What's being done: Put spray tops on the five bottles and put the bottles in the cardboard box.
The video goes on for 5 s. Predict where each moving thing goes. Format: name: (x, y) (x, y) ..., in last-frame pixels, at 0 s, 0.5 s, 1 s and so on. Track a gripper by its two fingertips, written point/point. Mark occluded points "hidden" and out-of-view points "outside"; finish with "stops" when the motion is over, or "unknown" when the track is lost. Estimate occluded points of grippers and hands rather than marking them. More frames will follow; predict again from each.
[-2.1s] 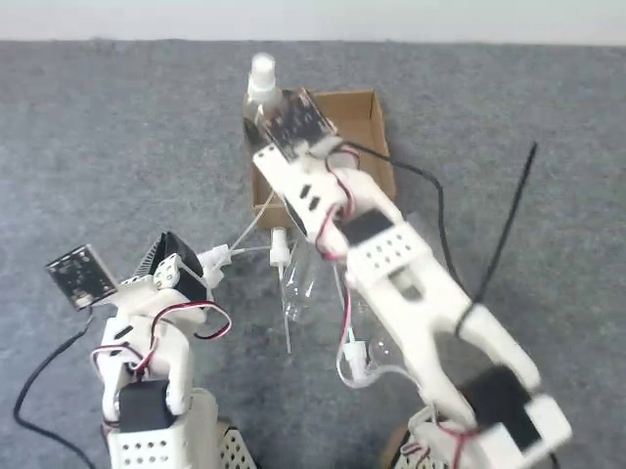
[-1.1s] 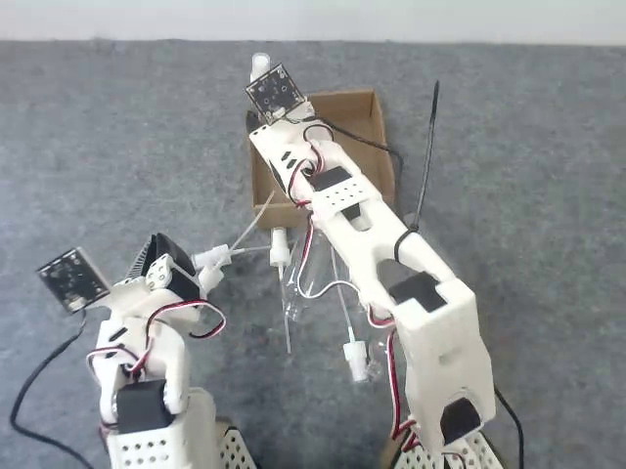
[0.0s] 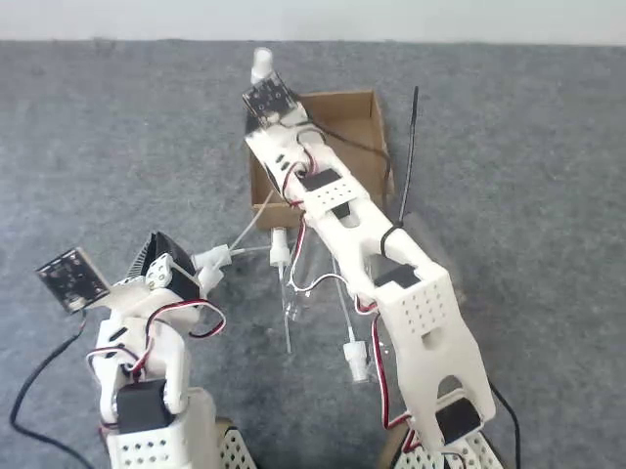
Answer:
left gripper: (152, 235)/(159, 233) (152, 235)/(159, 233) (152, 235)/(159, 233) (158, 241)/(166, 238) (163, 246)/(171, 243) stops
right gripper: (247, 115)/(291, 100) (253, 131)/(296, 108) (259, 143)/(299, 118) (269, 148)/(307, 126) (286, 164)/(324, 141) (307, 191)/(344, 167) (324, 222)/(360, 199) (343, 261)/(378, 237) (365, 306)/(398, 276) (380, 343)/(407, 306) (389, 360)/(408, 317)

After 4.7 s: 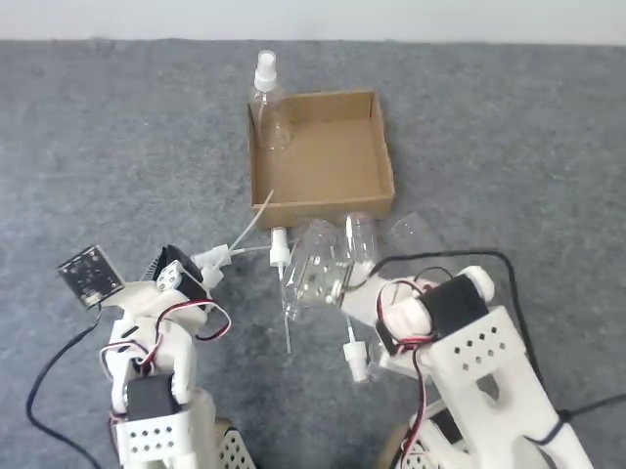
right gripper: (385, 357)/(409, 317) (391, 363)/(407, 318) (397, 366)/(407, 318) (398, 360)/(410, 318) (406, 349)/(416, 310) (406, 340)/(421, 304) (399, 333)/(424, 303) (398, 331)/(424, 302) (400, 324)/(424, 294) (402, 321)/(423, 286) (409, 322)/(425, 284)

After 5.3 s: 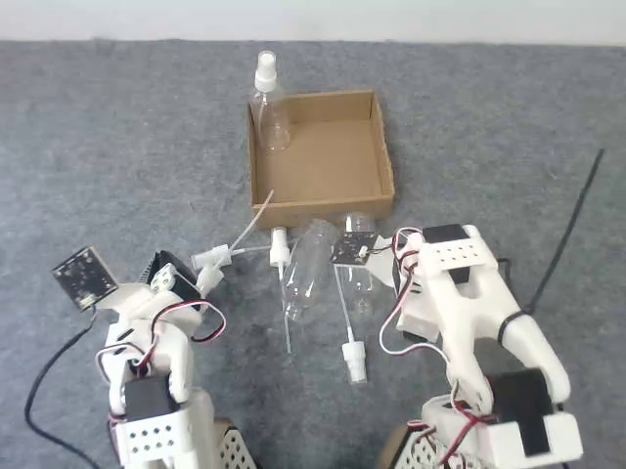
right gripper: (414, 322)/(426, 283) (418, 321)/(429, 281) (422, 319)/(431, 279) (425, 318)/(433, 278) (413, 317)/(433, 280) (424, 322)/(432, 278) (424, 326)/(432, 278) (406, 317)/(429, 276) (383, 297)/(414, 268) (381, 281)/(419, 260) (383, 276)/(423, 257)

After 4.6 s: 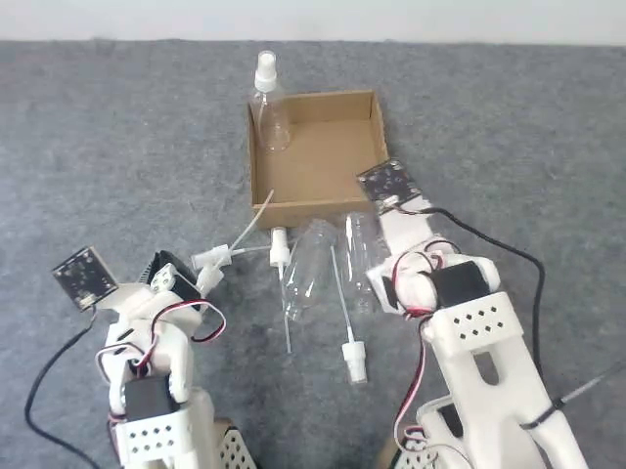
white spray top with tube: (225, 257) (225, 257) (225, 257) (225, 257) (225, 257) (225, 257) (225, 257) (225, 257) (225, 257) (225, 257) (234, 266)
left gripper: (156, 254)/(164, 251) (153, 260)/(161, 257) (150, 264)/(158, 261) (154, 263)/(163, 257) (162, 259)/(175, 250) (170, 258)/(190, 243) (179, 269)/(219, 234) (184, 265)/(214, 237) (184, 264)/(213, 236) (186, 265)/(222, 231) (197, 265)/(236, 229)

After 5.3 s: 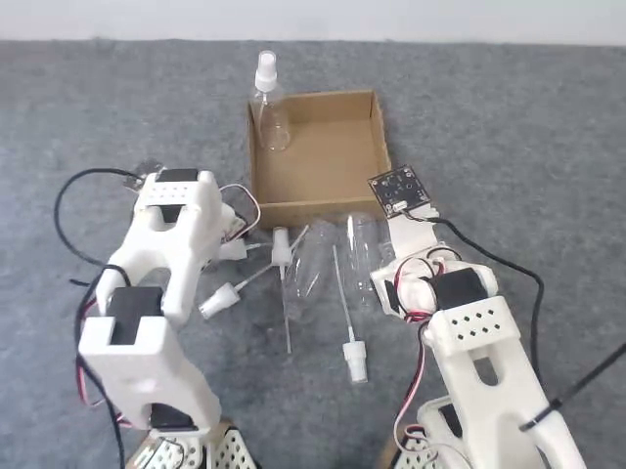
white spray top with tube: (249, 247) (214, 255) (208, 257) (210, 259) (210, 259) (210, 259) (208, 262) (206, 265) (204, 270) (202, 272) (199, 268)
white spray top with tube: (246, 280) (249, 312) (250, 321) (251, 325) stops
white spray top with tube: (283, 277) (265, 314) (260, 322) stops
left gripper: (208, 264)/(243, 233) (185, 262)/(210, 241) (181, 263)/(214, 233) (183, 265)/(226, 221) (177, 264)/(217, 224) (171, 262)/(202, 231) (172, 262)/(198, 236) (175, 263)/(197, 241) (177, 265)/(196, 248) (176, 266)/(193, 250) (172, 261)/(189, 246)

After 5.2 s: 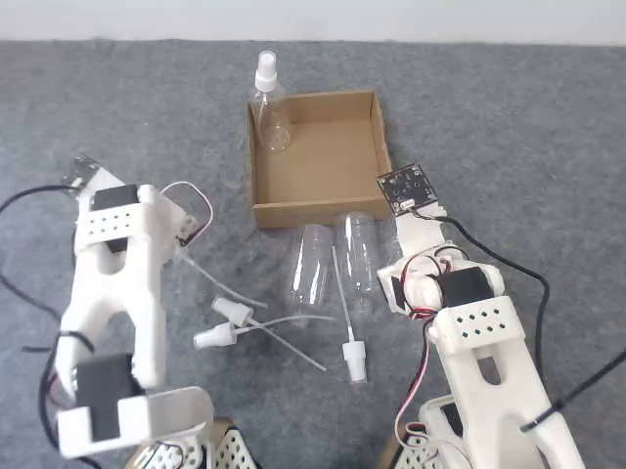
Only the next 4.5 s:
clear plastic bottle: (414, 272) (416, 269) (412, 270) (395, 277) (389, 280) (387, 281) (384, 281) (382, 283) (380, 285) (378, 286)
white spray top with tube: (198, 267) (195, 256) (195, 241) (202, 201) (222, 174) (262, 178) (301, 183) (297, 183) (293, 183) (290, 183)
left gripper: (171, 259)/(187, 244) (161, 241)/(177, 224) (156, 219)/(174, 200) (169, 184)/(190, 166) (190, 156)/(213, 136) (233, 157)/(256, 138) (275, 157)/(299, 141) (269, 157)/(294, 140) (264, 157)/(288, 139) (259, 156)/(284, 138)
right gripper: (391, 278)/(432, 261) (390, 272)/(432, 255) (383, 270)/(427, 251) (366, 275)/(409, 252) (359, 275)/(403, 252) (357, 276)/(401, 253) (354, 277)/(398, 253) (353, 279)/(396, 254) stops

